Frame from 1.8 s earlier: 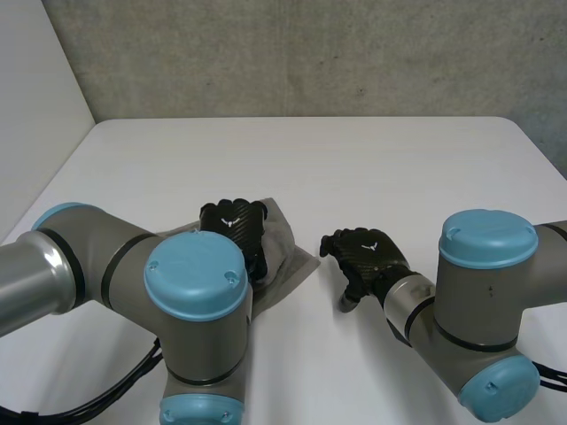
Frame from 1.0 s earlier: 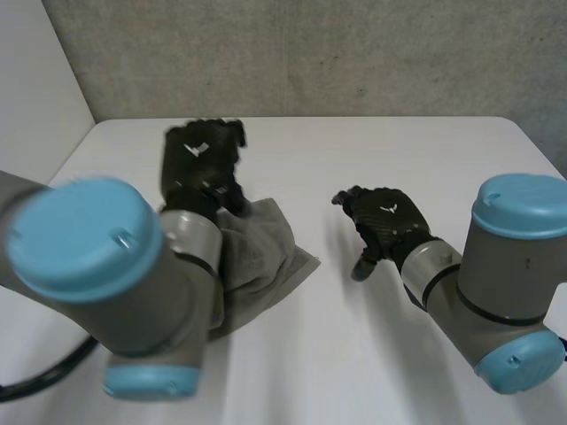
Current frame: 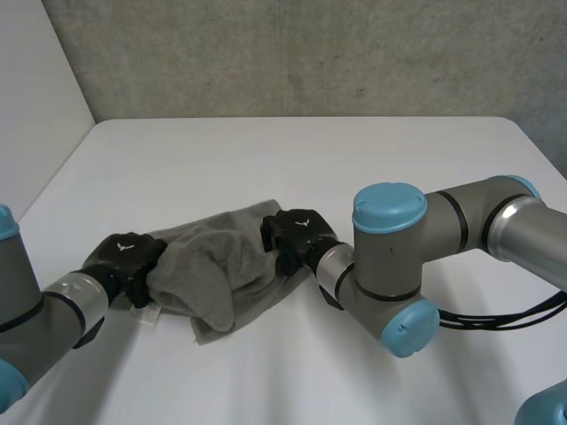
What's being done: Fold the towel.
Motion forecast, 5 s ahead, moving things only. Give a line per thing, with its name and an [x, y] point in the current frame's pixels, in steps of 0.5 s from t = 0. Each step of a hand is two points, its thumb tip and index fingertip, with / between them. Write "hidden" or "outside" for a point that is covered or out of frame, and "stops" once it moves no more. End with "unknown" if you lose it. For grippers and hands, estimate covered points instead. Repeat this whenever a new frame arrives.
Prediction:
grey towel: [217, 268] [271, 247] [322, 229] [338, 240] [342, 230] [341, 166] [310, 164] [310, 207] [321, 204] [329, 202] [324, 204]
left robot hand: [140, 303]/[162, 257] [175, 249]/[192, 212] [217, 251]/[237, 203] [219, 259]/[238, 221] [218, 227]/[230, 200] [151, 92]/[165, 53] [160, 63]/[168, 37] [175, 181]/[184, 155] [180, 181]/[189, 154] [184, 181]/[193, 155] [184, 184]/[193, 157]
right robot hand: [285, 271]/[268, 247] [344, 207]/[325, 179] [410, 171]/[392, 139] [452, 223]/[436, 194] [466, 199]/[452, 169] [542, 117]/[518, 85] [471, 75]/[453, 44] [441, 202]/[418, 184] [461, 191]/[445, 171] [473, 186]/[461, 163] [453, 209]/[436, 179]

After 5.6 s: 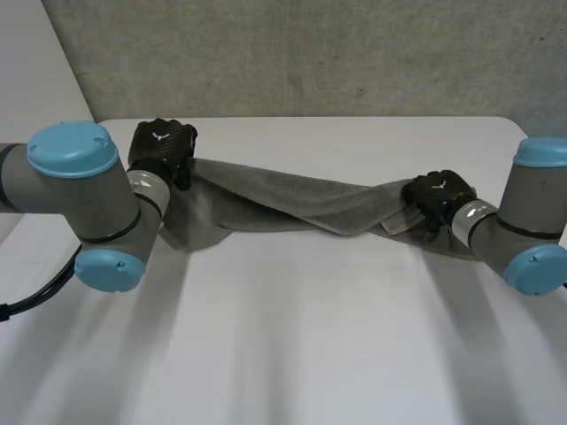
grey towel: [319, 206] [315, 206] [315, 206] [317, 206] [313, 144] [303, 211] [279, 75] [291, 223] [332, 231] [331, 238] [330, 245]
left robot hand: [183, 187]/[192, 159] [184, 188]/[193, 160] [185, 189]/[194, 162] [180, 181]/[189, 154] [95, 64]/[107, 34] [130, 116]/[143, 87] [115, 16]/[127, 0] [151, 237]/[165, 207] [119, 245]/[142, 191] [154, 243]/[179, 182] [190, 240]/[215, 172]
right robot hand: [430, 237]/[406, 198] [412, 230]/[390, 198] [410, 224]/[386, 195] [408, 194]/[391, 169] outside [457, 131]/[437, 104] [471, 41]/[462, 7] [457, 251]/[429, 217] [548, 198]/[529, 166] [510, 216]/[496, 171] [471, 235]/[463, 177]

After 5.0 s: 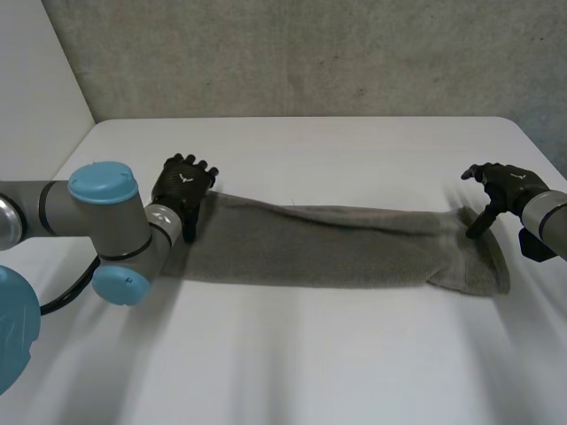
grey towel: [330, 245] [326, 244] [323, 243] [391, 256] [383, 259] [356, 260] [335, 260] stops
left robot hand: [190, 240]/[215, 172] [184, 247]/[209, 171] [178, 255]/[203, 170] [172, 246]/[196, 159] [199, 247]/[226, 160] [233, 250]/[264, 163] [257, 252]/[290, 166] [239, 253]/[265, 166] [224, 254]/[244, 166] [226, 256]/[243, 169] [229, 257]/[245, 169]
right robot hand: [471, 235]/[463, 177] [482, 263]/[468, 214] [492, 292]/[472, 251] outside outside outside [408, 285]/[372, 221] [385, 260]/[351, 205] [391, 259]/[361, 202] [440, 297]/[419, 250] [432, 301]/[415, 269]

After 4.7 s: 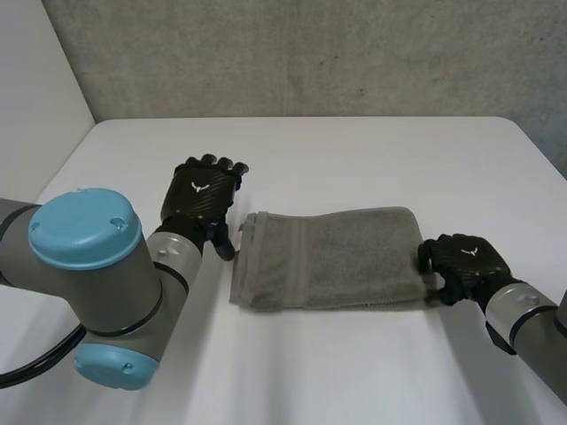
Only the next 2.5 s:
grey towel: [333, 260] [333, 259] [331, 257] [296, 262] [298, 264] [301, 266]
left robot hand: [229, 257]/[245, 169] [229, 257]/[245, 168] [224, 244]/[237, 154] [197, 209]/[201, 115] [236, 239]/[246, 151] [265, 290]/[283, 211]
right robot hand: [439, 298]/[423, 268] [427, 303]/[409, 270] [418, 260]/[408, 224] [269, 304]/[242, 264] [339, 270]/[310, 195] [338, 292]/[315, 224]

